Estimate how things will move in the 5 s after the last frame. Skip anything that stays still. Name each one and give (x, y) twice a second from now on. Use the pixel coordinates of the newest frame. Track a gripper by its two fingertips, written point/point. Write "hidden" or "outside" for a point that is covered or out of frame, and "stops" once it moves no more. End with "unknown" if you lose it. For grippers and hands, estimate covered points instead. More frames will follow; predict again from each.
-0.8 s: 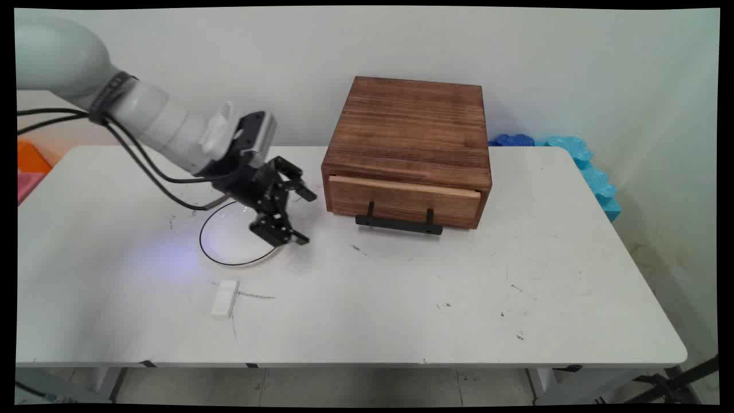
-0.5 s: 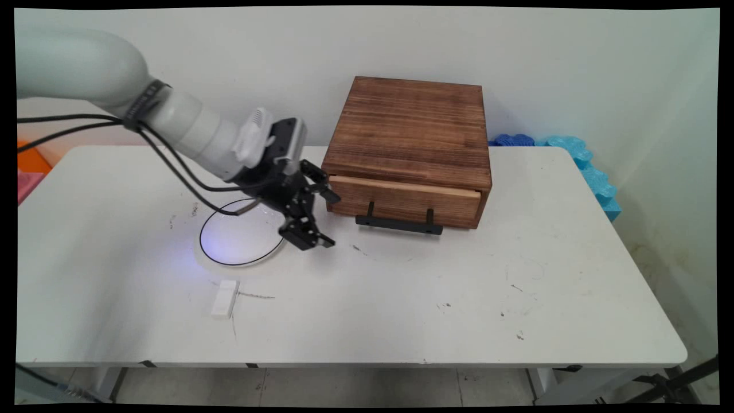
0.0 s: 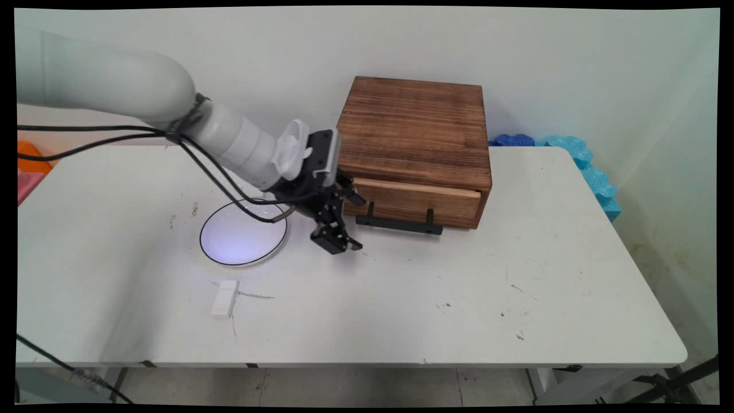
wooden drawer with black handle: (409, 159) (409, 159) (409, 159) (409, 159) (409, 163) (408, 169) (407, 184) (405, 200) (404, 215) (403, 226) (401, 237)
black robot gripper: (365, 203)/(361, 247) (378, 200)/(376, 243) (384, 205)/(384, 248) (391, 213)/(390, 255) (392, 223)/(392, 265) (392, 233)/(392, 277) (388, 252)/(387, 299) (379, 273)/(377, 324) (371, 294)/(368, 348) (367, 310)/(363, 367) (370, 326)/(364, 386)

